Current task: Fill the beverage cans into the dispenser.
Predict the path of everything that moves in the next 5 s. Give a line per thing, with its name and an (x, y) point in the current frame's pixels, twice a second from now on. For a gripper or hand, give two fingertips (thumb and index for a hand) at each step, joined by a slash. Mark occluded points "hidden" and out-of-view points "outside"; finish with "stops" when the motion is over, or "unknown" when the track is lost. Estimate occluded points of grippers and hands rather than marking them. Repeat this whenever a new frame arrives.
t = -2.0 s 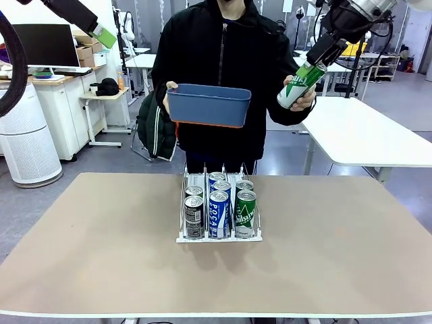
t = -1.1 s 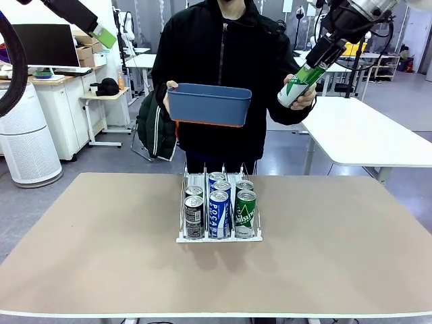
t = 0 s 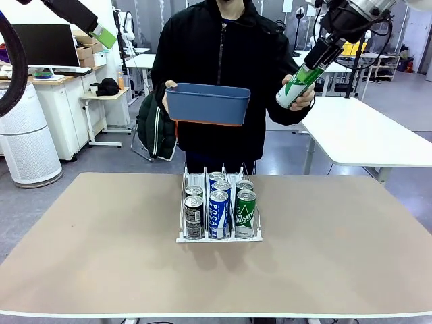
green and white beer can: (298, 86) (298, 86) (298, 86) (298, 87) (300, 87) (307, 87) (330, 100) (341, 135) (335, 162) (326, 170) (312, 178)
blue plastic bin: (208, 105) (208, 105) (207, 104) (207, 103) (209, 102) (211, 101) (216, 102) stops
hand on the left: (176, 85)/(170, 111) (176, 86)/(170, 111) (175, 85)/(169, 111) (175, 85)/(169, 111) (176, 85)/(170, 111) (178, 83)/(173, 110) (183, 84)/(177, 111) stops
hand on the right: (283, 82)/(302, 95) (283, 82)/(302, 95) (282, 79)/(306, 96) (280, 68)/(323, 99) (279, 71)/(312, 106) (258, 84)/(253, 125) (249, 87)/(253, 118) stops
robot's right gripper: (306, 80)/(300, 80) (307, 80)/(300, 80) (307, 81)/(300, 81) (307, 81)/(300, 81) (310, 81)/(303, 81) (313, 80)/(307, 80) (339, 93)/(334, 96) (354, 127)/(347, 131) (336, 159)/(329, 165) (336, 159)/(328, 165) (317, 168)/(319, 180)

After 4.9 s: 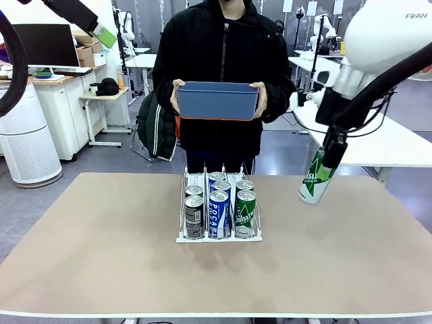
green and white beer can: (317, 176) (294, 186) (277, 200) (267, 207) (260, 210) (255, 209) (252, 208) (250, 206) (248, 205) (244, 205) (244, 211)
green soda can: (245, 214) (245, 214) (245, 214) (245, 214) (245, 212) (244, 210) (243, 206) (241, 203) (241, 201) stops
green soda can: (244, 202) (244, 202) (244, 202) (244, 202) (244, 201) (243, 199) (242, 196) (241, 193) (241, 191) stops
robot's right gripper: (321, 167)/(322, 178) (296, 177)/(298, 191) (278, 193)/(279, 208) (267, 200)/(267, 214) (267, 202)/(267, 216) (258, 199)/(255, 212) (255, 199)/(251, 211) (255, 195)/(250, 208) (252, 192)/(247, 205) (248, 195)/(243, 206) (248, 198)/(243, 213)

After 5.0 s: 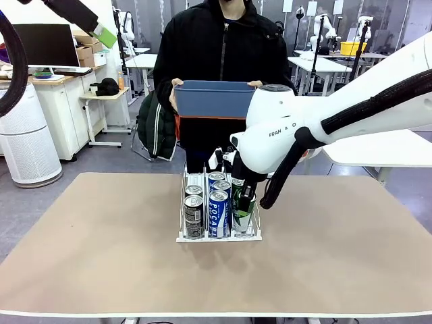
hand on the left: (183, 83)/(178, 109) (183, 83)/(178, 109) (183, 83)/(177, 110) (182, 83)/(177, 110) (182, 83)/(177, 110) (182, 84)/(176, 110) (182, 83)/(177, 110) (183, 82)/(178, 109) (183, 83)/(178, 109) (192, 83)/(188, 103) (204, 84)/(200, 96)
robot's right gripper: (248, 198)/(243, 213) (252, 191)/(245, 210) (253, 175)/(246, 195) (254, 171)/(245, 190) (254, 172)/(245, 191) (254, 171)/(245, 191) (256, 165)/(245, 184) (294, 101)/(282, 115) (330, 47)/(321, 55) (356, 17)/(346, 21) (358, 25)/(349, 31)

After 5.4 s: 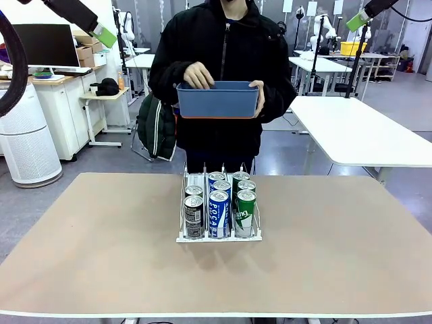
black and silver can: hidden hidden hidden (192, 53) (172, 64) (149, 78) (148, 78) (142, 81) (142, 84) (140, 85) (138, 85)
blue plastic bin: (217, 100) (217, 100) (217, 100) (222, 98) (220, 96) (217, 95) stops
hand on the left: (214, 84)/(209, 90) (215, 89)/(210, 94) (214, 91)/(208, 96) (192, 55)/(195, 66) (176, 59)/(170, 72) (163, 74)/(142, 88) (162, 74)/(142, 88) (158, 78)/(138, 91) (158, 81)/(138, 94) (156, 83)/(136, 95) (154, 82)/(133, 94)
robot's left gripper: (113, 43)/(98, 33) (113, 43)/(98, 33) (113, 43)/(98, 33) (113, 43)/(98, 33) (113, 43)/(98, 33) (113, 43)/(98, 33) (113, 43)/(98, 33) (113, 43)/(98, 33) (113, 43)/(98, 33) (110, 43)/(94, 33) (111, 41)/(89, 37)

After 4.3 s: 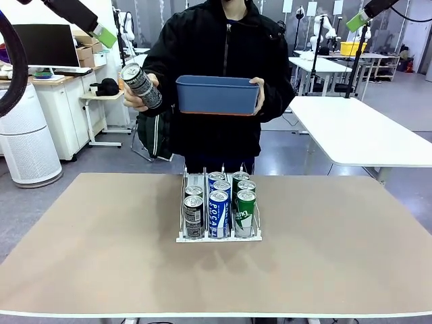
robot's left gripper: (113, 43)/(98, 33) (108, 40)/(87, 35) (119, 47)/(96, 42) (129, 63)/(107, 58) (138, 75)/(116, 70) (143, 81)/(121, 75) (144, 82)/(122, 76) (145, 83)/(124, 77) (140, 84)/(136, 83) (144, 82)/(131, 78) (140, 81)/(134, 79)

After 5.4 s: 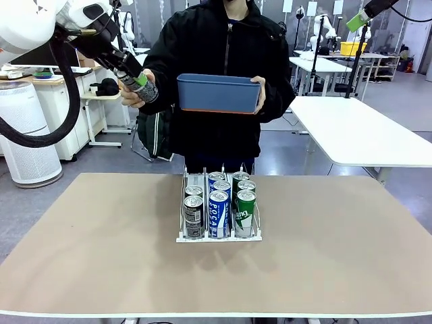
black and silver can: (136, 83) (136, 83) (136, 83) (136, 83) (137, 83) (138, 89) (147, 114) (159, 146) (165, 161) (169, 169) (183, 191)
hand on the left: (154, 79)/(130, 91) (155, 61)/(111, 90) (153, 65)/(113, 94) (151, 67)/(134, 101) (164, 73)/(159, 106) (180, 80)/(182, 110) (181, 80)/(183, 110) (181, 81)/(183, 110) (182, 81)/(185, 111) (182, 81)/(185, 111) outside
robot's left gripper: (144, 82)/(130, 78) (144, 83)/(130, 78) (144, 83)/(130, 78) (144, 83)/(130, 78) (144, 83)/(130, 78) (144, 87)/(131, 82) (156, 111)/(140, 103) (171, 160)/(157, 149) (173, 164)/(159, 153) (174, 167)/(160, 156) (194, 192)/(176, 182)

